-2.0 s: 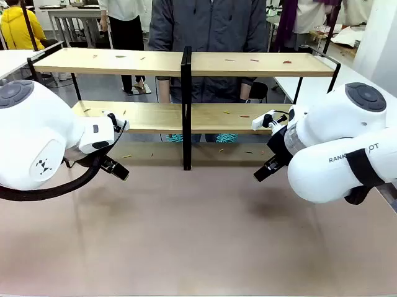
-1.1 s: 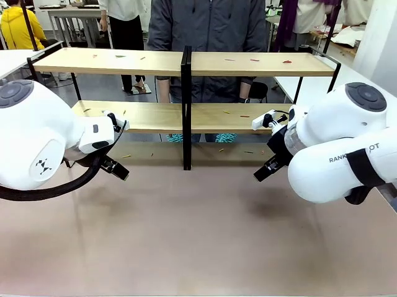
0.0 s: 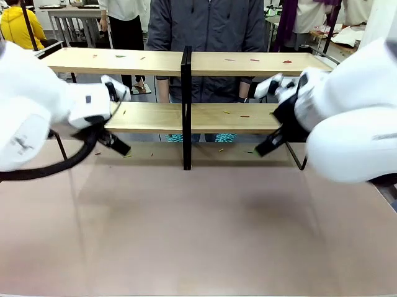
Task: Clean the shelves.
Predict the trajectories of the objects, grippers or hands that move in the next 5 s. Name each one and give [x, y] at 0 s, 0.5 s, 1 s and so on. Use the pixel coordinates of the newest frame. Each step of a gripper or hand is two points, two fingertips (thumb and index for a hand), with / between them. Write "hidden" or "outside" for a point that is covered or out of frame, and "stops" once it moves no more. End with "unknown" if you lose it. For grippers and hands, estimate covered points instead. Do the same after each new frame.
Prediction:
turquoise microfiber duster: [176, 129] [176, 129] [188, 105] [225, 41] [188, 5] [166, 2] [142, 6] [137, 12] [139, 17] [141, 19] [142, 21]
hand on the left: [172, 119]/[167, 125] [172, 119]/[167, 125] [197, 92]/[189, 104] [202, 30]/[213, 45] [186, 0]/[191, 3] [150, 0]/[163, 0] [146, 17]/[163, 10] [148, 25]/[165, 13] [151, 27]/[167, 15] stops
robot's left gripper: [127, 149]/[104, 133] [96, 77]/[64, 58] [92, 58]/[60, 53] [91, 60]/[58, 59] [93, 75]/[60, 71] [83, 67]/[49, 63] stops
robot's right gripper: [280, 132]/[257, 148] [315, 86]/[287, 105] [325, 71]/[294, 86] [318, 80]/[287, 94] [317, 82]/[286, 96] [312, 89]/[282, 102] [310, 91]/[281, 104] [306, 88]/[271, 96] [312, 84]/[272, 81] [319, 71]/[277, 68] [319, 73]/[277, 70]

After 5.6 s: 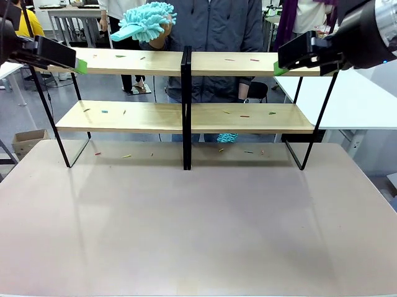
turquoise microfiber duster: [144, 23] [144, 22] [144, 21] [140, 22] [137, 22] [134, 22] [130, 22] [95, 12] [59, 2] hidden hidden
turquoise microfiber duster: [230, 129] [230, 129] [230, 129] [230, 129] [230, 129] [230, 129] [230, 129] [237, 130] [243, 132] [249, 136] [250, 139]
hand on the left: [155, 28]/[170, 17] [155, 28]/[170, 16] [155, 27]/[170, 16] [154, 27]/[168, 16] [153, 27]/[167, 16] [152, 27]/[166, 16] [151, 27]/[164, 17] [175, 69]/[179, 67] [198, 111]/[194, 118] [187, 127]/[183, 132] [180, 139]/[175, 143]
hand on the right: [236, 120]/[240, 126] [236, 120]/[240, 126] [236, 120]/[240, 126] [236, 120]/[240, 126] [236, 120]/[240, 126] [236, 120]/[240, 126] [236, 120]/[240, 126] [243, 122]/[247, 127] [249, 124]/[253, 129] [245, 132]/[250, 137] [243, 137]/[248, 142]
robot's left gripper: [82, 67]/[47, 63] [93, 75]/[67, 78] [84, 19]/[81, 52] [87, 21]/[85, 55] [110, 10]/[112, 45] [118, 26]/[118, 37] [118, 29]/[118, 32] [121, 31]/[121, 36] [44, 2]/[45, 7] outside outside

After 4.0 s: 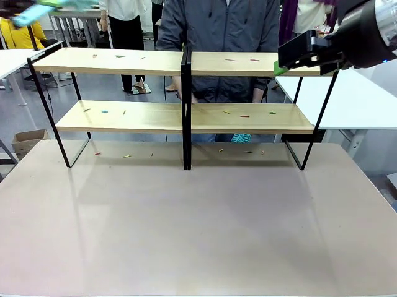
turquoise microfiber duster: [59, 2] hidden hidden hidden hidden [102, 238] [110, 217] [166, 225] [166, 241] [146, 291] [179, 250]
turquoise microfiber duster: [243, 132] [249, 136] [250, 139] [239, 135] hidden [169, 100] [168, 111] [171, 128] [158, 131] [133, 129] hidden
hand on the left: [198, 111]/[194, 118] [187, 127]/[183, 132] [180, 139]/[175, 143] [184, 125]/[180, 131] [181, 99]/[176, 106] [173, 74]/[168, 81] [173, 84]/[167, 87] [177, 98]/[171, 101] [168, 101]/[161, 103] [151, 101]/[144, 103] [133, 100]/[125, 102]
hand on the right: [249, 124]/[253, 129] [245, 132]/[250, 137] [243, 137]/[248, 142] [239, 126]/[243, 132] [239, 117]/[242, 124] [248, 117]/[251, 124] [235, 111]/[237, 119] stops
robot's left gripper: [44, 2]/[45, 7] outside outside outside outside outside/[0, 241] outside/[2, 242] [116, 252]/[114, 250] [119, 259]/[117, 258] outside [141, 252]/[139, 251]

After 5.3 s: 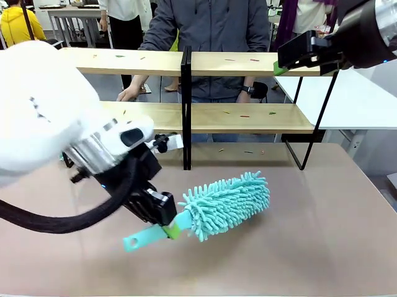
turquoise microfiber duster: [207, 210] [204, 193] [210, 190] [200, 174] [200, 161] [210, 156] [227, 156] [251, 162] [271, 182] [273, 199] [268, 210]
blue paper scrap: [249, 152] [249, 152] [249, 152] [249, 152] [249, 152] [249, 152] hidden hidden hidden [311, 223] hidden
orange paper scrap: [262, 152] [262, 152] [262, 152] [262, 152] [262, 152] [262, 152] [262, 152] [269, 155] [295, 171] hidden hidden
hand on the left: [126, 100]/[118, 102] [126, 100]/[118, 102] [139, 101]/[130, 103] [155, 108]/[148, 110] [165, 111]/[159, 114] outside outside outside [161, 113]/[156, 118] outside outside
robot's left gripper: [176, 234]/[172, 234] [191, 220]/[187, 219] [195, 218]/[191, 218] [199, 196]/[195, 196] [200, 184]/[196, 184] [206, 180]/[202, 180] [227, 181]/[223, 181] [249, 187]/[245, 187] [253, 206]/[249, 205] [229, 217]/[226, 216] [222, 221]/[220, 219]

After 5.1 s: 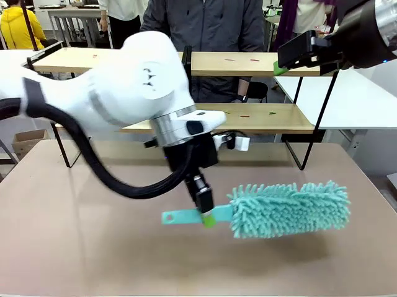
turquoise microfiber duster: [265, 211] [241, 215] [236, 225] [236, 231] [158, 165] [114, 153] [54, 106] [29, 66] [9, 28] hidden hidden
turquoise microfiber duster: hidden [124, 85] [99, 85] [79, 88] [89, 85] [133, 94] hidden [179, 127] [179, 131] hidden hidden
hand on the left: outside [138, 64]/[130, 67] [121, 63]/[114, 67] [112, 77]/[105, 84] [130, 76]/[123, 82] [158, 87]/[151, 91] [176, 99]/[170, 102] [183, 110]/[177, 114] [179, 129]/[174, 135] [176, 135]/[172, 141] [178, 135]/[174, 141]
hand on the right: [231, 118]/[234, 124] [228, 116]/[231, 123] [228, 115]/[231, 122] [228, 114]/[231, 121] [229, 113]/[232, 120] [229, 114]/[232, 121] [235, 116]/[239, 123] [249, 120]/[252, 126] [244, 131]/[245, 136] [246, 136]/[251, 142] [248, 136]/[254, 142]
robot's left gripper: [213, 225]/[211, 223] [190, 240]/[188, 237] [181, 252]/[180, 248] [171, 254]/[171, 250] [107, 192]/[107, 190] [57, 196]/[59, 193] outside outside outside outside outside

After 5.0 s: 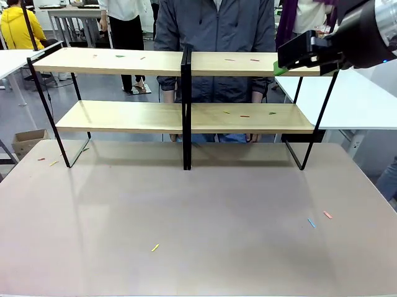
turquoise microfiber duster: hidden hidden hidden [5, 19] [20, 24] [30, 29] [48, 34] [92, 37] [123, 53] [98, 41] [74, 43]
turquoise microfiber duster: hidden [198, 128] [217, 85] [218, 30] [216, 33] [232, 41] [261, 43] [286, 46] [295, 48] [301, 48] [312, 47]
yellow paper scrap: [143, 58] [143, 58] [143, 58] [143, 58] [143, 58] [143, 58] [143, 58] [143, 58] hidden [134, 57] [134, 57]
pink paper scrap: [254, 60] [254, 60] [254, 60] [254, 60] [254, 60] [258, 61] [263, 61] hidden hidden hidden hidden
hand on the left: [178, 135]/[174, 141] [191, 115]/[186, 120] [208, 74]/[204, 84] [212, 34]/[206, 42] [223, 22]/[225, 34] [241, 19]/[247, 31] [261, 20]/[266, 27] [278, 25]/[285, 28] [283, 27]/[290, 28] [285, 27]/[293, 27] [288, 34]/[297, 26]
hand on the right: [248, 136]/[254, 142] [253, 125]/[257, 131] [262, 121]/[266, 127] [264, 121]/[268, 127] [265, 121]/[268, 127] [265, 121]/[269, 127] [267, 121]/[270, 127] stops
robot's left gripper: outside outside outside outside outside outside [6, 70]/[2, 71] [70, 57]/[65, 59] [107, 70]/[102, 71] [88, 64]/[82, 64] [64, 68]/[57, 67]

